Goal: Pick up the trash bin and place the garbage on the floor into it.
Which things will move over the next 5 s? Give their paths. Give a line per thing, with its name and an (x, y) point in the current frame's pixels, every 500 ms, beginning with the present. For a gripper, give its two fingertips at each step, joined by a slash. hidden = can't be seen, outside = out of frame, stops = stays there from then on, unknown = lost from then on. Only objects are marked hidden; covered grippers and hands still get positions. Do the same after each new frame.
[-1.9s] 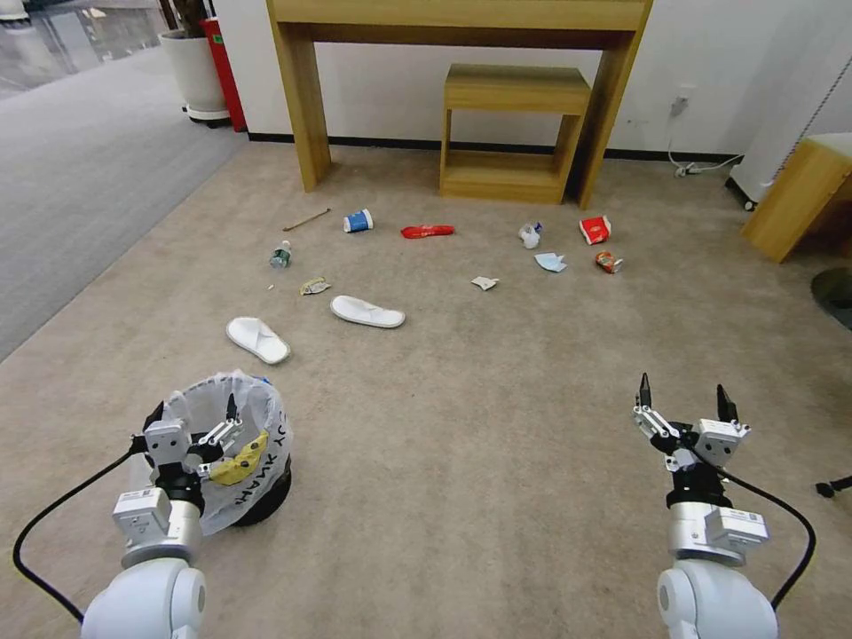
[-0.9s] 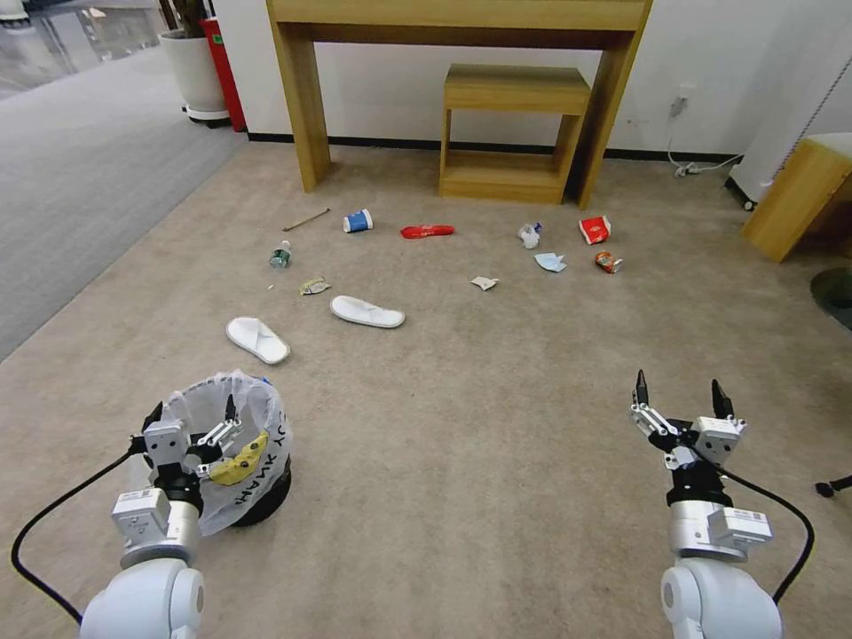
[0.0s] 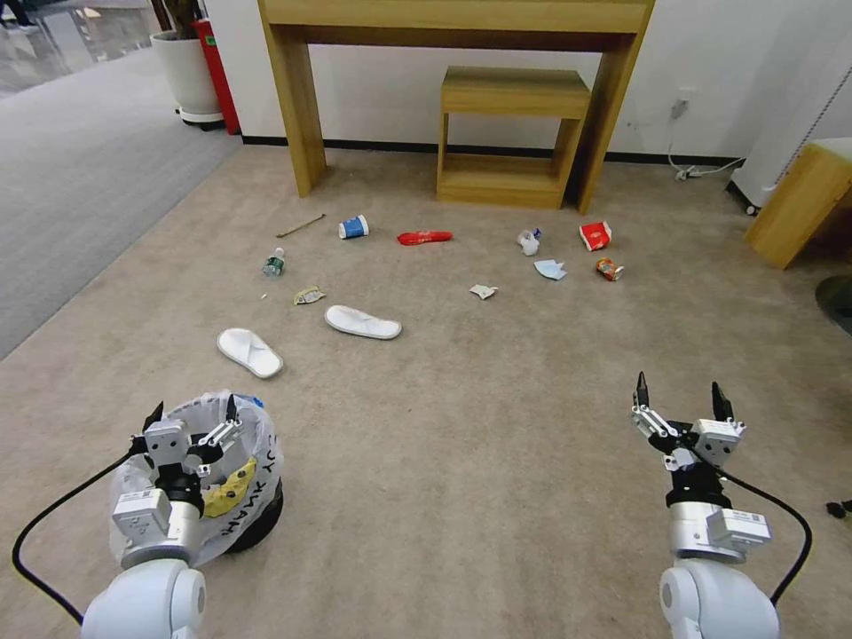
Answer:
trash bin with white plastic liner: (201, 477) (194, 494) (180, 515) (179, 519) (185, 525) (196, 530) (207, 532) (232, 532) (249, 534) (266, 535) (276, 535)
white slipper: (250, 353) (248, 361) (241, 373) (241, 375) (245, 377) (252, 377) (258, 377) (269, 377) (281, 377) (293, 377) (300, 377)

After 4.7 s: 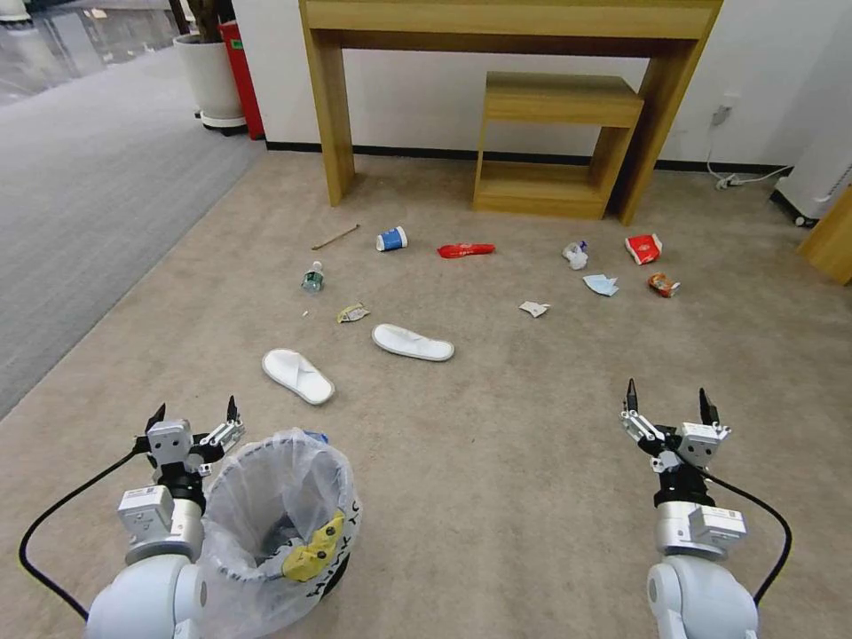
trash bin with white plastic liner: (273, 535) (279, 535) (284, 534) stops
robot's left gripper: (167, 412)/(236, 402) (167, 413)/(236, 403) (157, 414)/(227, 404) (156, 415)/(227, 405) (177, 423)/(245, 416) (194, 443)/(258, 440) (192, 457)/(258, 454) (192, 485)/(256, 481) (213, 509)/(275, 503) (208, 524)/(272, 517) (198, 527)/(262, 520)

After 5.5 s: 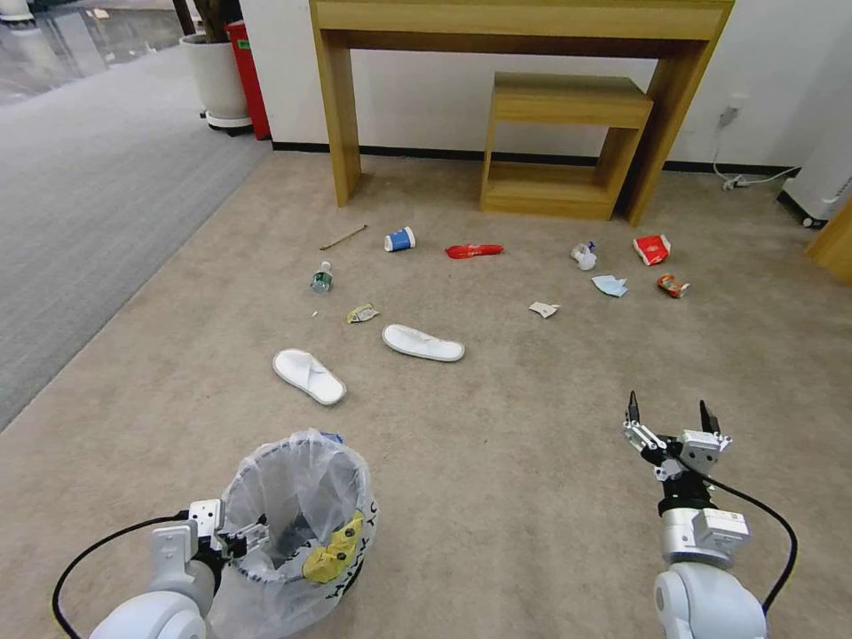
trash bin with white plastic liner: (289, 534) (284, 536) (281, 537) (291, 536) (291, 525) (281, 517) (275, 506) (281, 495) (280, 499) stops
white slipper: (309, 377) (309, 377) (309, 377) (309, 377) (309, 377) (309, 377) (309, 377) (309, 377) (309, 377) (310, 377) (328, 377)
robot's left gripper: (203, 529)/(266, 521) (203, 527)/(264, 518) (217, 521)/(258, 515) (238, 512)/(245, 511) (237, 507)/(242, 506) (231, 487)/(232, 487) (223, 476)/(225, 476) (238, 470)/(239, 469) (227, 477)/(228, 476) stops

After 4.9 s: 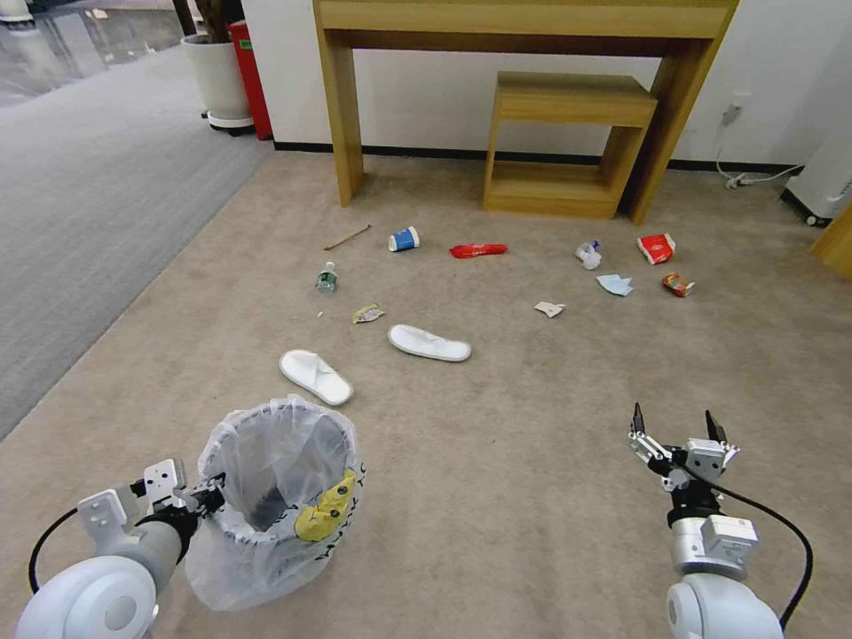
white slipper: (315, 377) (379, 377) (447, 377) (441, 377) (442, 377) (442, 390) (443, 414) (445, 439) (446, 462) (447, 498) (450, 531)

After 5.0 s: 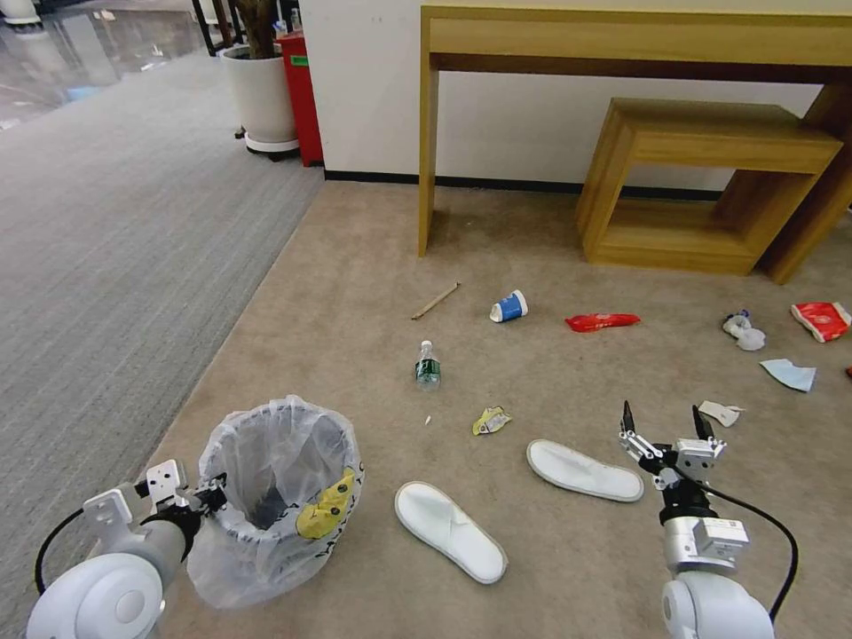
white slipper: (450, 531) (450, 531) (450, 531) (450, 531) (450, 531) (450, 531) (450, 531) (449, 532) (445, 533) (442, 538) (469, 509)
robot's left gripper: (224, 479)/(225, 479) (224, 480)/(225, 480) (226, 484)/(227, 483) (227, 486)/(228, 486) (227, 487)/(228, 486) (227, 492)/(228, 491) stops
robot's right gripper: (695, 410)/(626, 405) (684, 403)/(616, 403) (632, 393)/(576, 413) (610, 408)/(565, 437) (583, 467)/(552, 500) (530, 488)/(508, 525) (471, 504)/(447, 538) (455, 502)/(430, 533) (439, 512)/(424, 530) (433, 518)/(430, 522) (459, 487)/(459, 488)

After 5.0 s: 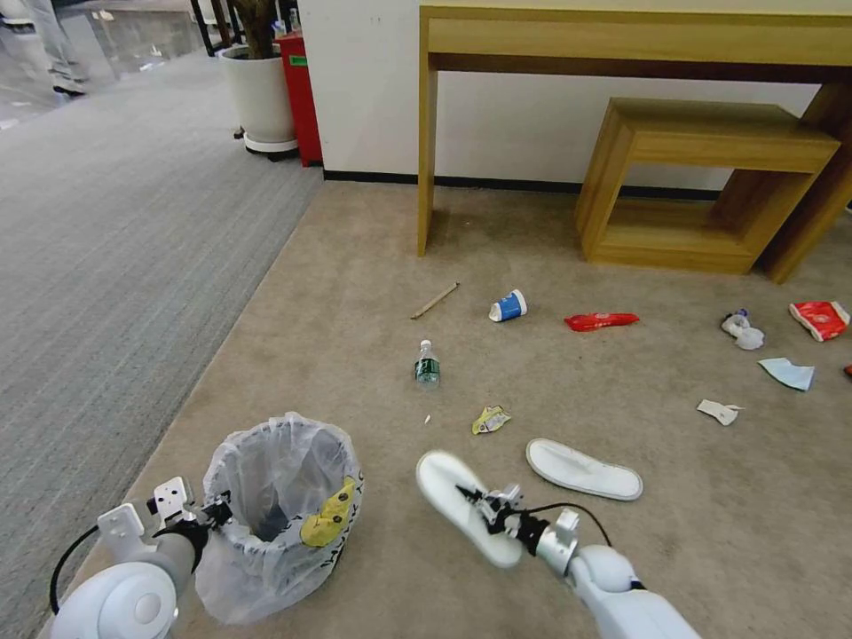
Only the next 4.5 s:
trash bin with white plastic liner: (280, 517) (290, 510) (302, 497) (309, 493) (309, 492) (304, 491) stops
white slipper: (469, 509) (473, 426) (433, 389) (369, 365) (298, 376) (267, 394) (278, 419) (285, 430) stops
robot's left gripper: (228, 497)/(229, 496) (239, 489)/(240, 488) (246, 470)/(247, 470) (256, 473)/(257, 473) (257, 469)/(258, 469) (253, 467)/(254, 466) stops
robot's right gripper: (459, 487)/(459, 488) (463, 405)/(463, 405) (437, 376)/(437, 376) (340, 327)/(340, 327) (281, 357)/(281, 358) (257, 384)/(257, 384) (268, 374)/(254, 399) (292, 357)/(266, 406) (343, 361)/(322, 403) (429, 343)/(402, 384)

